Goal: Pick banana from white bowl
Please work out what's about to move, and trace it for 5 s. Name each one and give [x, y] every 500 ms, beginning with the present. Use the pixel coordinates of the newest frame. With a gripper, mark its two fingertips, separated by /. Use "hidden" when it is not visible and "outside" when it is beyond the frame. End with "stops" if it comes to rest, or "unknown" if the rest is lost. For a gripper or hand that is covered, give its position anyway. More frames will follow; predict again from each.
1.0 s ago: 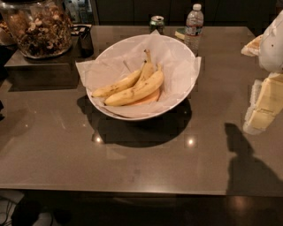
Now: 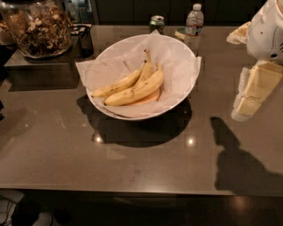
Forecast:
robot gripper: [238, 118]/[228, 40] [213, 101]/[197, 27] [199, 92]/[179, 22] [185, 91]/[163, 26] [170, 90]/[148, 30] [161, 87]/[143, 38] [151, 85]/[138, 45] [146, 86]/[133, 52] [143, 93]/[128, 61] [141, 101]/[127, 69] [141, 105]/[127, 78]

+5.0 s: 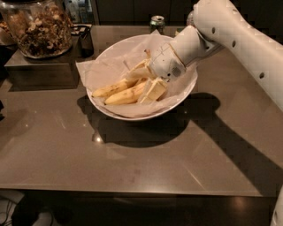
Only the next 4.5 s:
yellow banana: [139, 90] [139, 90] [140, 91] [141, 89] [145, 81] [152, 76] [159, 72] [164, 69] stops
robot gripper: [141, 105]/[127, 78] [140, 103]/[130, 81] [138, 102]/[132, 85] [138, 98]/[134, 83] [142, 90]/[141, 74] [149, 85]/[148, 68] [156, 84]/[157, 66] [160, 84]/[163, 64] stops

